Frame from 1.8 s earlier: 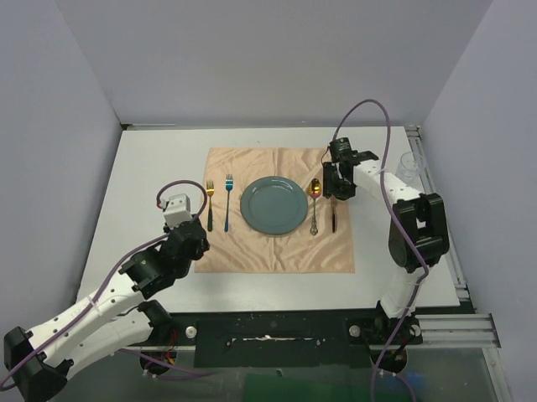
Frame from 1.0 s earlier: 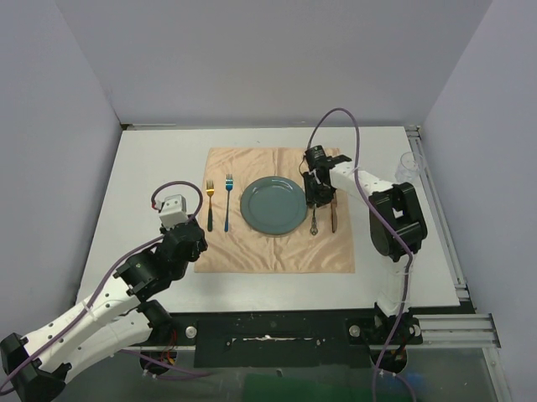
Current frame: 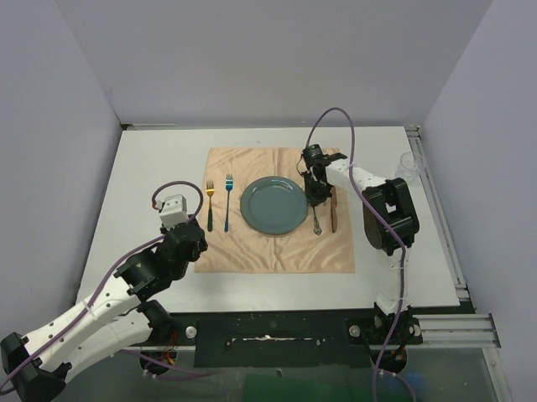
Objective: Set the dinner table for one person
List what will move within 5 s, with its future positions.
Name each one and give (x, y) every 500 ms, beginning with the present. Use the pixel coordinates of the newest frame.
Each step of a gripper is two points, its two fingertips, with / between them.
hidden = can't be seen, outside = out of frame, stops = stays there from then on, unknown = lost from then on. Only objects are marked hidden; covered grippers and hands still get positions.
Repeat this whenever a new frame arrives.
robot's right gripper: (313, 204)/(314, 204) (313, 204)/(315, 204) (318, 201)/(320, 201) (318, 201)/(319, 201) (316, 202)/(318, 202) (314, 202)/(321, 202) (348, 155)/(356, 156) (404, 141)/(411, 143) (403, 150)/(411, 151) (399, 160)/(406, 161) (403, 165)/(405, 166)

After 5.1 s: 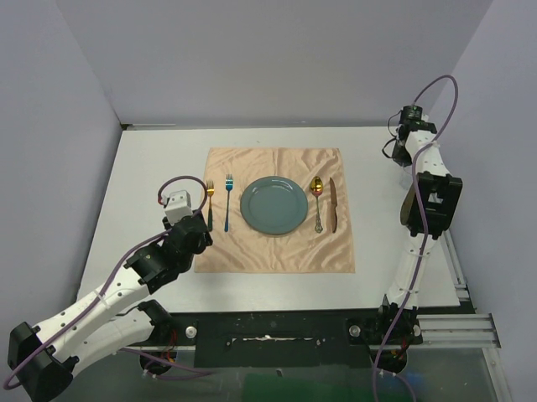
clear drinking glass: (411, 172) (392, 163) (355, 139) (335, 141) (327, 136) (331, 142) (327, 148) (325, 145) (330, 140) stops
robot's right gripper: (402, 165)/(404, 166) (384, 154)/(386, 154) (349, 132)/(351, 132) (330, 137)/(332, 137) (322, 131)/(323, 131) (324, 137)/(325, 136) (316, 146)/(318, 145) (315, 137)/(317, 136) (324, 134)/(325, 134) stops

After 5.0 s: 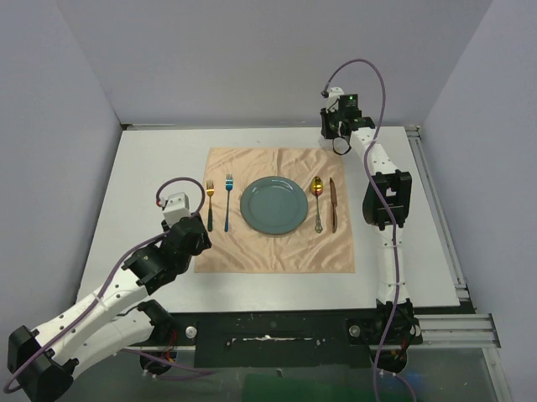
robot's right gripper: (322, 133)/(324, 132) (319, 131)/(327, 129) (322, 126)/(331, 124) (331, 126)/(333, 125) (326, 167)/(327, 166) (326, 158)/(327, 157) (329, 147)/(331, 147) (328, 151)/(330, 151) (329, 148)/(331, 147) (329, 147)/(331, 147) (322, 167)/(330, 166)

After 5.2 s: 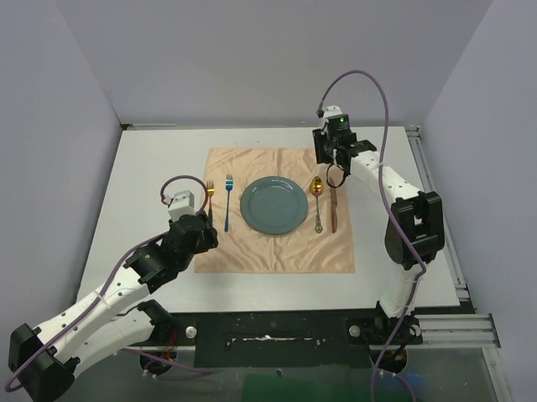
robot's left gripper: (201, 233)/(215, 230) (199, 224)/(213, 220) (210, 195)/(224, 192) (206, 197)/(221, 194) (192, 214)/(206, 211) (201, 212)/(213, 209) (194, 251)/(200, 249) (189, 274)/(195, 272) (196, 264)/(202, 262) (196, 268)/(201, 266) (197, 268)/(199, 267)
robot's right gripper: (320, 155)/(329, 154) (320, 157)/(329, 156) (294, 149)/(321, 142) (306, 165)/(341, 159) (318, 192)/(352, 190) (313, 182)/(349, 182) (314, 187)/(349, 187) (309, 189)/(344, 187) (313, 190)/(349, 189) (316, 189)/(352, 189) (318, 188)/(354, 188)

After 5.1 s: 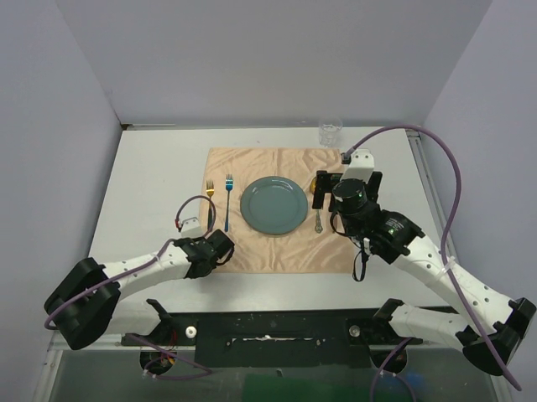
gold fork with green handle: (210, 205) (210, 205) (209, 210) (207, 216) stops
blue metallic fork: (228, 201) (228, 201) (227, 205) (225, 210) stops
robot's left gripper: (197, 268)/(199, 267) (197, 269)/(199, 268) (197, 278)/(199, 277) (196, 285)/(198, 284) (189, 256)/(201, 250) (182, 186)/(194, 179) (196, 176)/(203, 173) (195, 167)/(202, 164) (196, 168)/(202, 165) (195, 165)/(201, 162) (196, 162)/(202, 159)
robot's right gripper: (319, 188)/(355, 188) (321, 186)/(358, 187) (322, 183)/(358, 184) (325, 185)/(362, 185) (314, 190)/(350, 186) (319, 195)/(355, 193) (345, 220)/(348, 220) (337, 235)/(341, 235) stops

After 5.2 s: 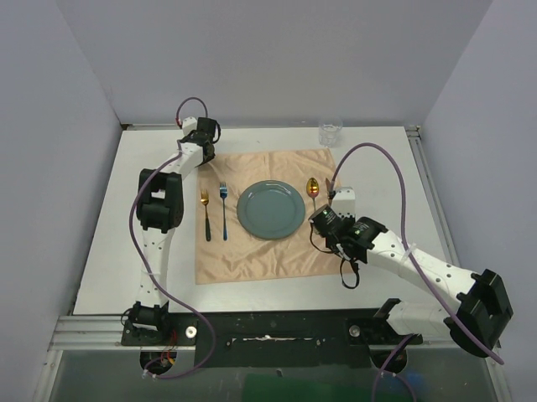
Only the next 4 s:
robot's left gripper: (195, 163)/(201, 160) (191, 166)/(197, 163) (190, 148)/(197, 145) (193, 157)/(200, 154) (194, 159)/(201, 156) (193, 155)/(199, 153) (192, 154)/(199, 151) (192, 159)/(198, 157) (195, 158)/(196, 158)
robot's right gripper: (336, 237)/(340, 237) (335, 240)/(344, 240) (342, 256)/(345, 255) (343, 270)/(345, 270) (345, 269)/(348, 269) (334, 257)/(344, 257) (341, 221)/(362, 226) stops

